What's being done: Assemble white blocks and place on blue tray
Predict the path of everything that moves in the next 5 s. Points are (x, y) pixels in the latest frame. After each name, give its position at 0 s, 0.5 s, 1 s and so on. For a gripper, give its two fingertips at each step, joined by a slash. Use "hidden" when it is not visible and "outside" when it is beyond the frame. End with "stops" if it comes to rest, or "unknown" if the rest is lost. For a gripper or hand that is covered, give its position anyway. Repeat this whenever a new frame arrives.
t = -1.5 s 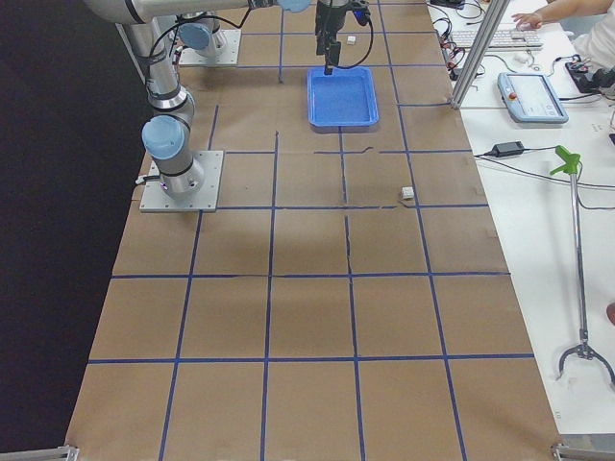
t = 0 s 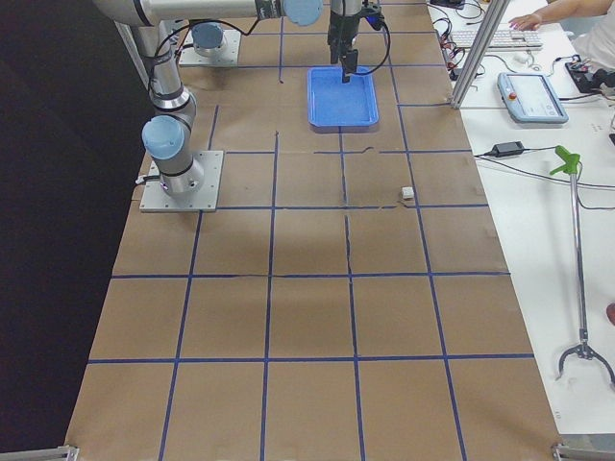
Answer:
white block: (407, 193) (407, 193) (407, 193) hidden hidden hidden hidden hidden hidden hidden (414, 161)
white block: (352, 39) hidden hidden hidden hidden (352, 39) (351, 51) (351, 69) (346, 77) (340, 85) (335, 92)
robot's left gripper: outside outside (348, 16)/(347, 26) (351, 33)/(350, 42) (353, 38)/(351, 45) (354, 38)/(352, 42) (362, 45)/(356, 48) (356, 69)/(348, 71) (342, 91)/(334, 92) stops
robot's right gripper: (335, 66)/(346, 83) (354, 93)/(379, 104) (377, 124)/(407, 126) (396, 155)/(424, 154) (399, 180)/(425, 179) (396, 190)/(420, 190) (395, 193)/(420, 192) (399, 193)/(417, 193) (402, 193)/(414, 192) (408, 186)/(418, 185) (410, 164)/(420, 163)

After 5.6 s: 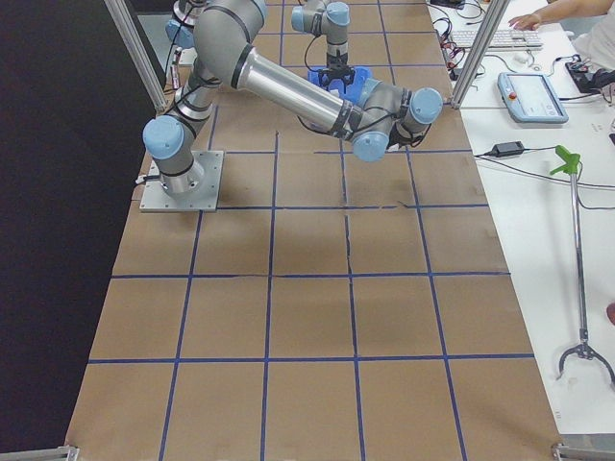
white block: (393, 146) (380, 136) (368, 121) (357, 106) (347, 96) (343, 99) (338, 101) stops
robot's left gripper: (344, 92)/(329, 93) (345, 78)/(326, 79) (335, 39)/(315, 41) (327, 7)/(308, 13) outside outside outside stops
robot's right gripper: (387, 146)/(397, 145) (374, 136)/(384, 136) (366, 116)/(375, 116) (355, 96)/(364, 95) (342, 99)/(351, 98) (338, 102)/(346, 101) (333, 101)/(341, 101) stops

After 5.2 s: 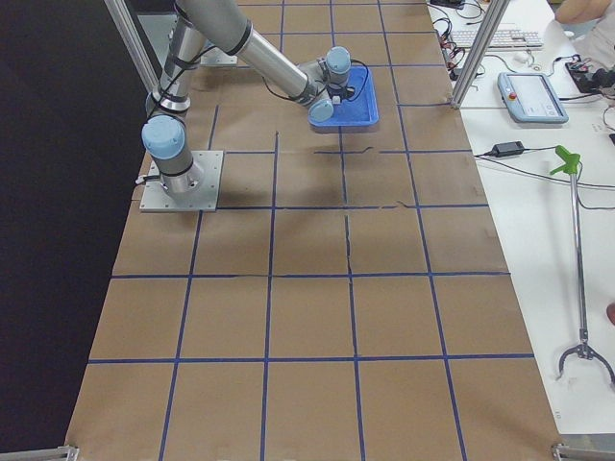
robot's right gripper: (332, 100)/(340, 100) (332, 99)/(340, 100) (332, 98)/(340, 99) (331, 99)/(339, 100) (331, 99)/(339, 100) (330, 99)/(339, 100) (327, 98)/(343, 99) (330, 90)/(352, 92) (335, 80)/(357, 84) (349, 78)/(373, 86) (361, 80)/(380, 94)

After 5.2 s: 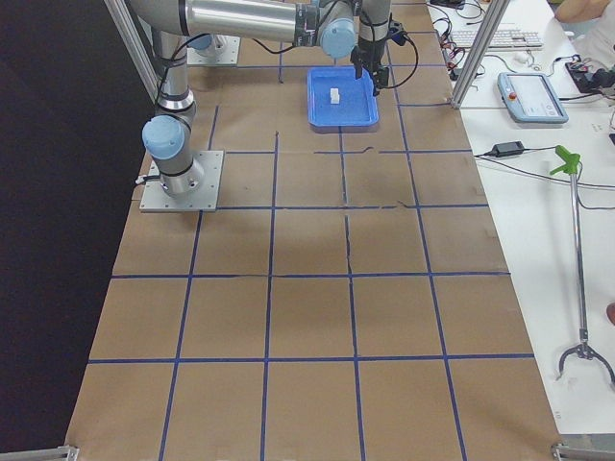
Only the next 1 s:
robot's right gripper: (359, 79)/(375, 95) (342, 68)/(350, 87) (332, 59)/(336, 78)

